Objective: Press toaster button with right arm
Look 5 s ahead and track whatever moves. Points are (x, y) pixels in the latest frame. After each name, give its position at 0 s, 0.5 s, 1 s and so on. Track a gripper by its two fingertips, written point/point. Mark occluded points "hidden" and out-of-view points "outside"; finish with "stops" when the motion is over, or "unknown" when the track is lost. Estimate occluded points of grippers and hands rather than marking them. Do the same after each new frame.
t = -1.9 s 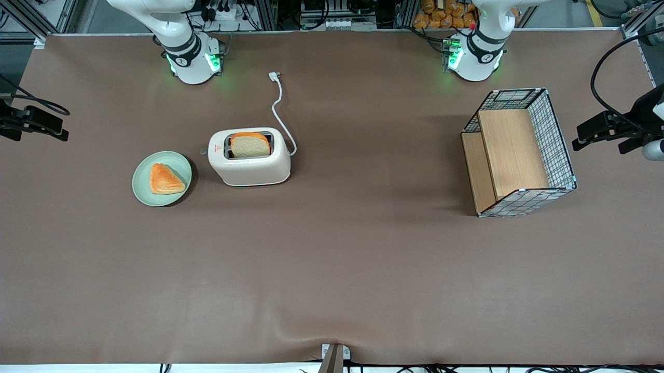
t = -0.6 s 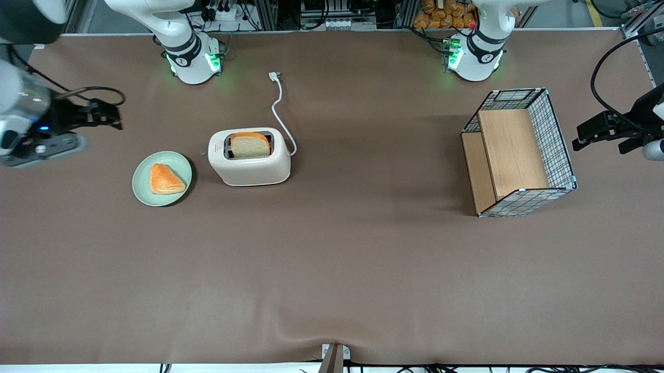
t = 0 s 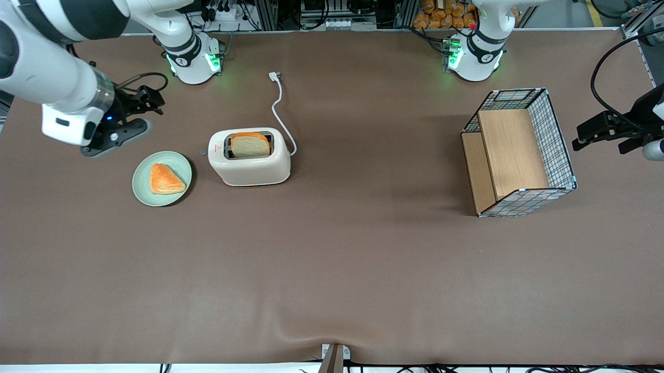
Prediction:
gripper: (125, 128)/(160, 111) (146, 125)/(176, 104) (170, 126)/(182, 113) (186, 126)/(186, 126) (191, 136)/(191, 136) (197, 145)/(197, 144) (198, 149)/(198, 148) (200, 149)/(200, 149) (202, 152)/(202, 152) (205, 155)/(205, 155) (206, 157)/(206, 157)

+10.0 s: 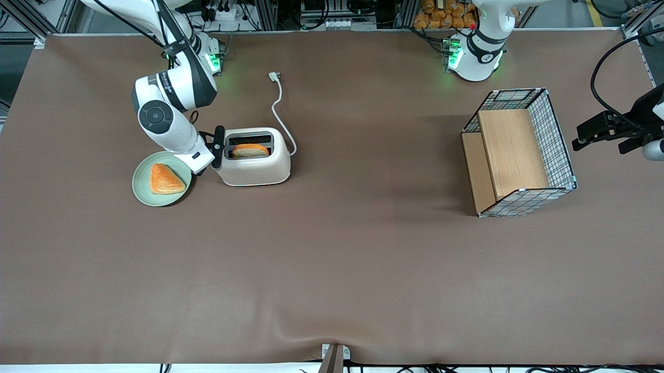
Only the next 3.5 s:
gripper: (206, 164)/(206, 162) (204, 160)/(204, 159) (199, 157)/(199, 155) (185, 162)/(187, 151) (153, 176)/(174, 147) (113, 181)/(149, 158) (63, 179)/(106, 169) (36, 139)/(80, 136)

